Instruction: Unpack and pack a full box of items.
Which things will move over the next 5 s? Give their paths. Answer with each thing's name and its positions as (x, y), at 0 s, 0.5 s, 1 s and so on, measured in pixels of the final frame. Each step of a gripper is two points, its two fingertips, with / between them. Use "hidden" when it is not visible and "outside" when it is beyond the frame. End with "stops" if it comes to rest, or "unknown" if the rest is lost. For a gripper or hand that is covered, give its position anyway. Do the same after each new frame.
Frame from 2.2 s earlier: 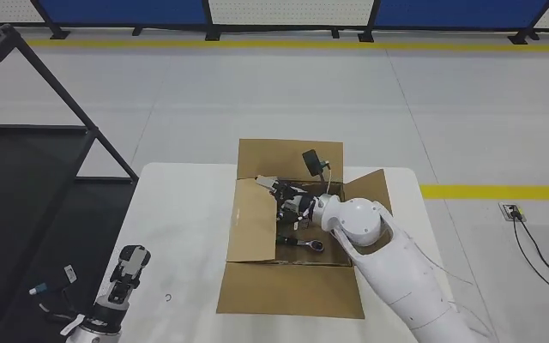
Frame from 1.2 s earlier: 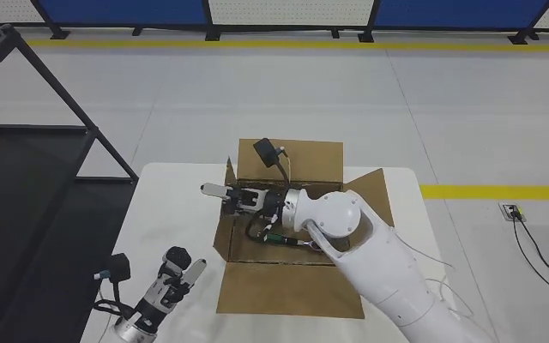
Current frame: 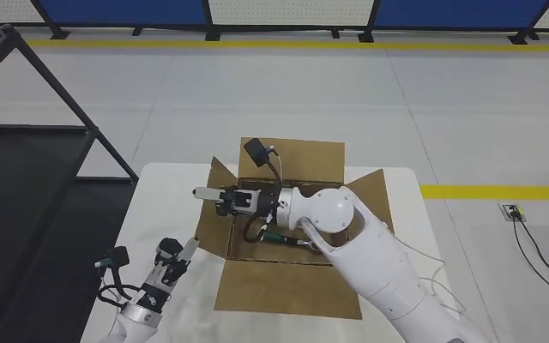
robot's left gripper: (171, 241)/(196, 239) (168, 244)/(195, 237) (163, 252)/(194, 239) (168, 256)/(200, 242) (172, 257)/(205, 243) (164, 252)/(197, 239) (161, 249)/(189, 237) (157, 249)/(180, 241) (132, 237)/(119, 231) (134, 238)/(118, 233) (135, 240)/(116, 235)
robot's right gripper: (196, 191)/(220, 202) (207, 190)/(225, 199) (231, 204)/(242, 205) (231, 208)/(251, 204) (234, 209)/(253, 205) (234, 209)/(254, 205) (246, 208)/(264, 207) (254, 204)/(272, 204) (255, 205)/(297, 203) (259, 206)/(302, 204) (274, 214)/(320, 204)

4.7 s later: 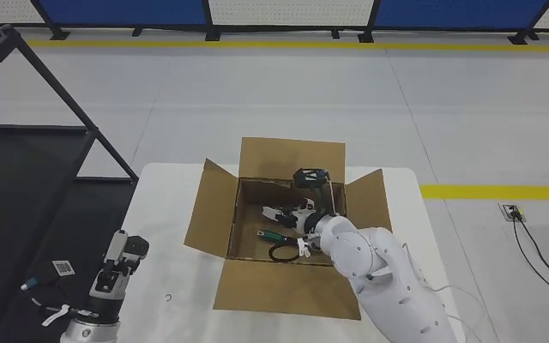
small spray can: hidden hidden (302, 216) (301, 213) (300, 210) (309, 203) (320, 198) (369, 185) (408, 207) (427, 232) (420, 240)
robot's left gripper: (136, 238)/(120, 232) (134, 240)/(116, 236) (133, 241)/(115, 237) (132, 240)/(114, 236) (132, 239)/(116, 233) (121, 233)/(101, 227) (121, 233)/(101, 227) (124, 230)/(103, 224) (131, 228)/(113, 220) stops
robot's right gripper: (261, 211)/(304, 207) (279, 214)/(325, 204) (284, 215)/(323, 208) (294, 214)/(313, 210) (292, 206)/(308, 203) (302, 201)/(320, 197) (302, 201)/(321, 197) (359, 186)/(382, 184) (430, 207)/(451, 211) (422, 227)/(441, 233) (417, 233)/(435, 239)

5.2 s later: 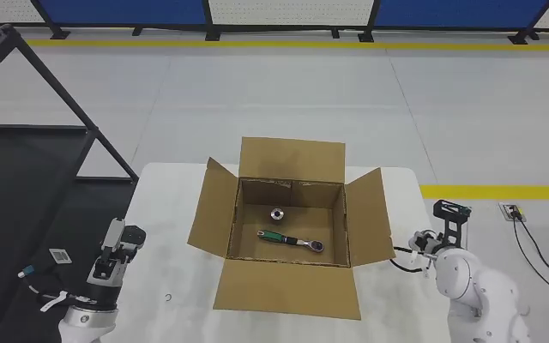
robot's right gripper: (417, 234)/(435, 240) (411, 239)/(429, 244) (407, 231)/(451, 246) (436, 195)/(502, 214) (328, 221)/(390, 196) (270, 228)/(325, 199) (267, 232)/(319, 201) (250, 226)/(294, 201) (253, 226)/(295, 209) (258, 221)/(300, 209) (264, 217)/(288, 211)

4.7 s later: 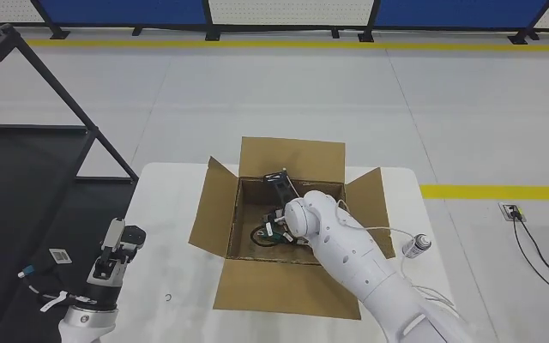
silver metal socket: (277, 214) (277, 213) (276, 208) (281, 204) (285, 205) (291, 204) (300, 202) (316, 201) (338, 200) (383, 203) (436, 223)
robot's right gripper: (261, 219)/(296, 210) (267, 215)/(284, 211) (269, 210)/(280, 207) (275, 205)/(287, 201) (276, 209)/(288, 203) (275, 210)/(288, 204) (289, 205)/(303, 198) (319, 202)/(335, 196) (319, 202)/(334, 197) (377, 200)/(393, 197) (435, 223)/(452, 223)

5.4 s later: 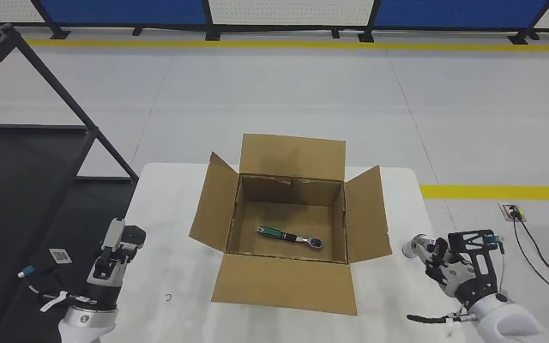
silver metal socket: (425, 245) (405, 254) (391, 258) (387, 258) (385, 258) (385, 258) (385, 258) (385, 258) (385, 258) hidden hidden
robot's right gripper: (417, 245)/(432, 244) (398, 252)/(411, 250) (382, 257)/(395, 255) (378, 255)/(391, 253) (371, 256)/(401, 252) (392, 241)/(441, 237) (389, 234)/(450, 210) (370, 245)/(425, 211) (340, 249)/(391, 201) (289, 232)/(324, 182) (285, 231)/(317, 185)

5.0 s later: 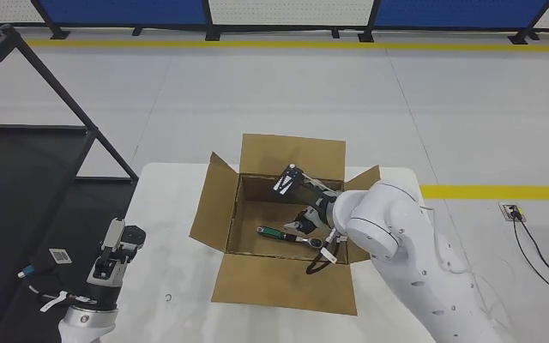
green-handled ratchet wrench: (290, 238) (290, 238) (290, 238) (290, 238) (290, 238) (290, 238) (290, 238) (290, 238) (290, 238) (292, 230) (298, 228)
robot's right gripper: (285, 231)/(317, 185) (277, 236)/(303, 190) (282, 245)/(300, 204) (284, 252)/(304, 212) (282, 254)/(301, 215) (284, 250)/(297, 224) (286, 245)/(293, 230) (287, 247)/(293, 233) (291, 242)/(293, 239) (291, 231)/(292, 228) (299, 233)/(301, 229)

